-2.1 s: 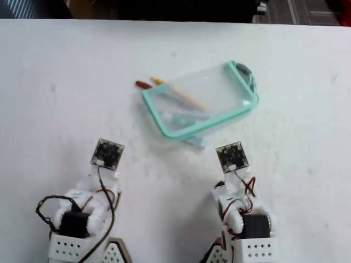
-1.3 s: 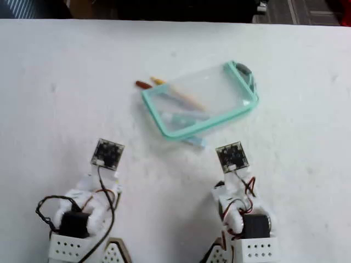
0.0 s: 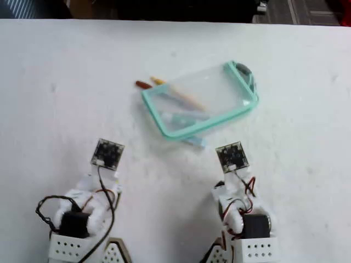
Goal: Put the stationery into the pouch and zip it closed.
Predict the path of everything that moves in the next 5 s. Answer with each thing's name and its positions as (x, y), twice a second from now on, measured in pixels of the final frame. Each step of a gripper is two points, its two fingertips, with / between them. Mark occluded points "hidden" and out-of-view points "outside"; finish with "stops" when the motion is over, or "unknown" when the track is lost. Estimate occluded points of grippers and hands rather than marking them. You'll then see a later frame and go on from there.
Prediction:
left gripper: (108, 163)/(110, 164) (108, 163)/(110, 164) (108, 163)/(110, 164) (108, 163)/(110, 164) (108, 163)/(110, 164) (108, 163)/(110, 164) (108, 163)/(111, 164) (109, 163)/(111, 164) (98, 160)/(101, 161) (83, 156)/(86, 156) (89, 151)/(92, 151)
right gripper: (224, 178)/(228, 176) (224, 178)/(228, 176) (224, 178)/(228, 176) (224, 178)/(228, 176) (224, 178)/(228, 176) (224, 178)/(228, 176) (224, 168)/(228, 167) (224, 159)/(228, 158) (218, 140)/(222, 139) (207, 134)/(211, 134) (213, 135)/(217, 135)

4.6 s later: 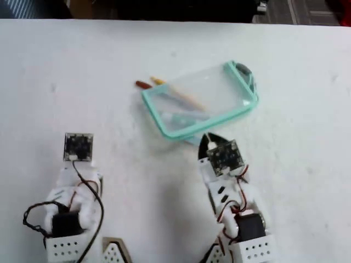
left gripper: (80, 155)/(83, 155) (91, 150)/(94, 150) (100, 139)/(102, 140) (109, 128)/(111, 129) (122, 131)/(124, 132) (127, 137)/(129, 138) (128, 139)/(130, 140) (128, 141)/(131, 142) (125, 138)/(131, 140) (118, 136)/(127, 139) (112, 134)/(122, 136)
right gripper: (205, 133)/(209, 133) (215, 136)/(219, 135) (223, 138)/(227, 137) (225, 138)/(229, 137) (224, 138)/(228, 138) (222, 139)/(227, 139) (222, 139)/(227, 139) (222, 139)/(227, 139) (221, 142)/(226, 141) (221, 146)/(226, 145) (224, 142)/(231, 140)

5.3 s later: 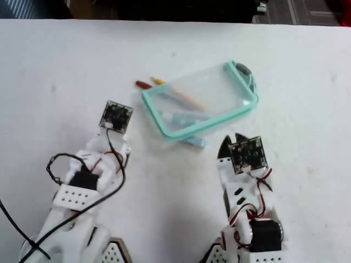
clear pouch with teal trim: (200, 101) (200, 101) (200, 101) (201, 99) (202, 97) (202, 97) (201, 99) (197, 107) (194, 115) stops
left gripper: (112, 134)/(122, 136) (118, 135)/(131, 140) (118, 135)/(132, 140) (118, 135)/(132, 140) (118, 135)/(132, 140) (118, 135)/(132, 140) (118, 135)/(132, 140) (116, 135)/(130, 140) (114, 135)/(128, 139) (108, 134)/(121, 138) (111, 133)/(116, 135)
right gripper: (228, 135)/(236, 133) (233, 94)/(247, 91) (250, 77)/(267, 76) (247, 81)/(263, 81) (245, 84)/(262, 84) (245, 86)/(259, 86) (244, 81)/(253, 78) (244, 48)/(254, 45) (243, 15)/(255, 12) (230, 32)/(241, 29) (226, 46)/(236, 42)

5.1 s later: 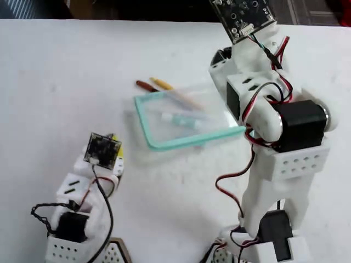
clear pouch with teal trim: (194, 115) (194, 115) (194, 115) (193, 115) (192, 115) (190, 116) (193, 93) (184, 81) (150, 137) (166, 128) (161, 123)
left gripper: (112, 133)/(116, 135) (113, 138)/(119, 141) (114, 142)/(122, 146) (114, 142)/(122, 146) (114, 142)/(122, 146) (114, 142)/(122, 146) (114, 142)/(122, 146) (105, 140)/(113, 143) (86, 135)/(95, 136) (81, 134)/(90, 135) (81, 130)/(90, 131)
right gripper: (226, 48)/(236, 43) (240, 72)/(253, 64) (250, 93)/(264, 82) (241, 102)/(253, 91) (239, 102)/(245, 97) (236, 95)/(241, 91) (228, 48)/(233, 45) (203, 32)/(208, 29) (173, 67)/(178, 63) (166, 77)/(171, 73) (165, 85)/(170, 82)

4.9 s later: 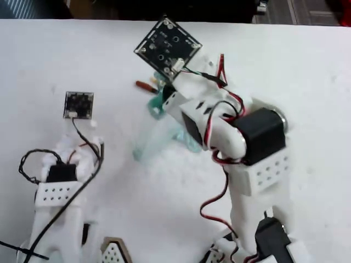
clear pouch with teal trim: (162, 123) (159, 122) (158, 122) (158, 122) (157, 122) (157, 121) (157, 121) (157, 120) (160, 119) (159, 119) (152, 122)
left gripper: (81, 133)/(89, 134) (81, 119)/(94, 122) (87, 131)/(102, 138) (92, 144)/(110, 155) (106, 134)/(128, 148) (123, 119)/(150, 137) (139, 104)/(171, 125) (138, 100)/(172, 120) (124, 102)/(161, 120) (140, 100)/(172, 117) (138, 109)/(162, 118)
right gripper: (165, 86)/(170, 82) (163, 83)/(168, 79) (163, 83)/(168, 80) (162, 84)/(167, 80) (162, 85)/(167, 81) (163, 85)/(168, 81) (163, 85)/(168, 82) (167, 84)/(171, 80) (179, 79)/(184, 75) (178, 81)/(183, 77) (172, 84)/(177, 81)

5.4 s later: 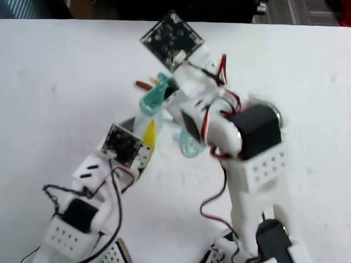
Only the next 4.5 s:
clear pouch with teal trim: (147, 123) (141, 140) (140, 144) (129, 153) (125, 153) (124, 151) stops
left gripper: (137, 116)/(154, 119) (126, 133)/(145, 136) (126, 140)/(158, 148) (111, 147)/(150, 159) (108, 147)/(136, 152) (109, 145)/(127, 146) stops
right gripper: (167, 87)/(172, 83) (162, 117)/(166, 113) (157, 118)/(162, 114) (141, 134)/(145, 131) (138, 143)/(148, 128) (142, 151)/(159, 120) (138, 164)/(166, 113) (127, 167)/(147, 135) (116, 157)/(131, 130) (120, 151)/(132, 132)

